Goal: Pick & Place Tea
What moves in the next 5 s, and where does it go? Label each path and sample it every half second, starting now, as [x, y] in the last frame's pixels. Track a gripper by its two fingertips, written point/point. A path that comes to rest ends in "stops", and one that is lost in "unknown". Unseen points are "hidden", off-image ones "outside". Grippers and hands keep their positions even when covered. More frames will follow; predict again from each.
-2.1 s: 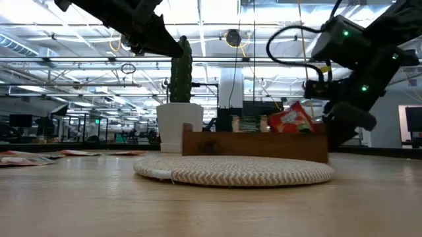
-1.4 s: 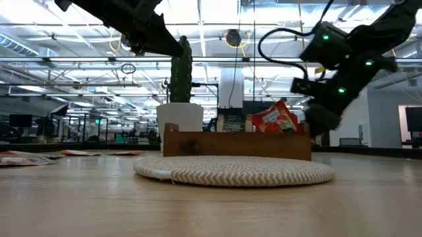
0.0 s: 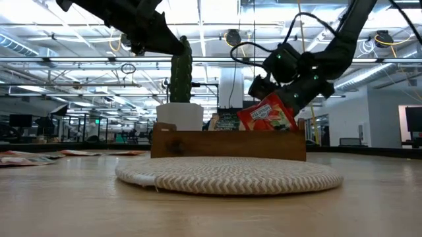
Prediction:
beige tea packet: hidden hidden hidden hidden hidden [2, 165] [7, 167] [15, 167] [28, 160] [151, 75] [218, 43]
robot's left gripper: [186, 52]/[187, 51] [159, 84]/[160, 76] outside outside outside outside [6, 161]/outside [25, 169]/outside [23, 185]/[15, 188] [134, 97]/[133, 98] [212, 51]/[212, 51]
robot's right gripper: [239, 142]/[239, 142] [259, 62]/[259, 62] [286, 76]/[286, 76] [290, 61]/[290, 61] [290, 62]/[290, 62] [290, 62]/[290, 62] [290, 63]/[290, 63] [290, 63]/[290, 63] [290, 63]/[290, 63] [290, 55]/[290, 55] [268, 47]/[266, 52]

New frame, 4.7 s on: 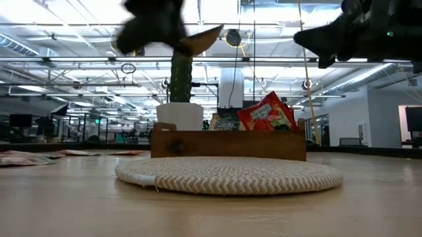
beige tea packet: [200, 41] [229, 43] [231, 43] [232, 43] [232, 41] [233, 37] [233, 34] [233, 33] [232, 36] [230, 44] [234, 37]
robot's left gripper: [188, 55]/[188, 55] [220, 52]/[220, 52] [230, 53]/[230, 53] [230, 51]/[230, 51] [225, 44]/[225, 44] [219, 34]/[219, 34] [219, 34]/[219, 34] [221, 36]/[221, 36] [222, 37]/[222, 37] [217, 5]/[219, 7] [179, 24]/[179, 24]
robot's right gripper: [289, 41]/[289, 41] [256, 49]/[255, 60] [252, 35]/[250, 48] [242, 35]/[241, 45] [242, 46]/[242, 55] [243, 44]/[243, 52] [244, 38]/[243, 47] [240, 33]/[240, 42] [239, 36]/[239, 36] [244, 53]/[244, 53] [248, 40]/[248, 40]

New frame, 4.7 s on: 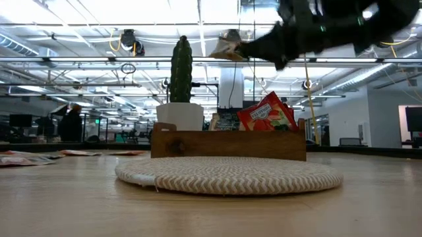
beige tea packet: [228, 48] [239, 30] [237, 67] [234, 88] [227, 102] [230, 114] [231, 122] [229, 128] [224, 128] stops
robot's left gripper: outside/[200, 1] [167, 34]/[169, 35] [167, 56]/[167, 56] outside outside outside stops
robot's right gripper: [239, 53]/[239, 53] [243, 30]/[243, 30] [244, 89]/[244, 89] [237, 82]/[237, 82] [225, 93]/[225, 93] [238, 115]/[238, 115] [234, 120]/[234, 120] [228, 126]/[228, 126] [210, 119]/[209, 121] [201, 77]/[200, 78] [212, 119]/[212, 119]

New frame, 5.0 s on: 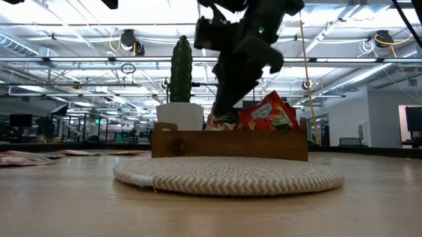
tan vanilla cinnamon tea packet: [24, 161] [24, 161] [24, 161] [24, 161] [24, 161] [24, 161] [24, 161] [26, 162] [25, 157] [55, 139] [85, 122]
robot's left gripper: outside outside outside [132, 6]/[128, 0] [13, 129]/[15, 122] outside outside outside/[7, 154] outside/[23, 165] outside/[14, 180] [26, 174]/[26, 174]
robot's right gripper: [212, 119]/[212, 119] [217, 122]/[217, 122] [204, 111]/[204, 111] [246, 54]/[246, 54] [282, 53]/[282, 53] [290, 60]/[290, 60] [290, 56]/[290, 56] stops

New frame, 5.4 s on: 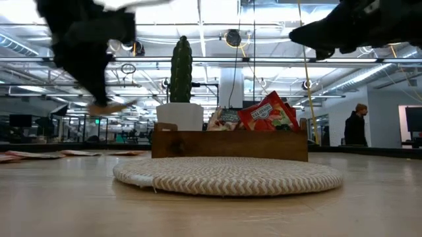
tan vanilla cinnamon tea packet: [109, 108] [167, 68] [182, 56] [193, 54] [210, 54] [226, 54] [228, 76] [225, 102] [231, 108] [232, 112] [233, 117]
red tea packet: [268, 118] [268, 118] [268, 118] [268, 118] [268, 118] [268, 118] [268, 118] [269, 118] [272, 118] [275, 118] [278, 117]
robot's left gripper: [110, 107]/[110, 107] [169, 58]/[169, 58] [182, 50]/[182, 50] [182, 51]/[182, 51] [185, 56]/[185, 56] [180, 42]/[181, 43] [173, 58]/[173, 58] [162, 79]/[163, 79] [166, 76]/[167, 76] stops
robot's right gripper: [284, 40]/[284, 40] [241, 47]/[239, 56] [198, 52]/[199, 63] [191, 44]/[191, 56] [191, 59]/[191, 59] [223, 50]/[223, 50] [227, 83]/[227, 83] [221, 103]/[221, 103] [226, 108]/[226, 108] [231, 110]/[231, 110] [229, 124]/[229, 124]

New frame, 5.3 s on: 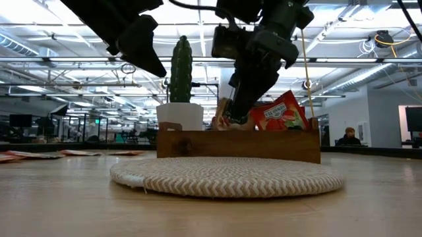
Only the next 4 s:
wooden tea box: [239, 145] [239, 145] [239, 145] [239, 145] [239, 145] [241, 145] [251, 146] stops
tan vanilla cinnamon tea packet: [234, 119] [233, 121] [233, 122] [233, 122] [233, 122] [235, 122] [243, 122] stops
red tea packet: [280, 117] [280, 117] [280, 117] [280, 117] [280, 117] [283, 117] [297, 117] stops
robot's left gripper: [168, 75]/[169, 75] [168, 75]/[169, 75] [168, 75]/[169, 75] [176, 97]/[177, 97] [189, 111]/[190, 111] [190, 155]/[190, 154] [177, 163]/[177, 162] [159, 161]/[159, 160] [105, 111]/[106, 112]
robot's right gripper: [228, 122]/[228, 122] [226, 117]/[225, 119] [233, 80]/[232, 81] [241, 88]/[241, 88] [268, 59]/[268, 59] [277, 58]/[277, 58] [277, 58]/[277, 58] [278, 61]/[277, 61] [279, 68]/[279, 68]

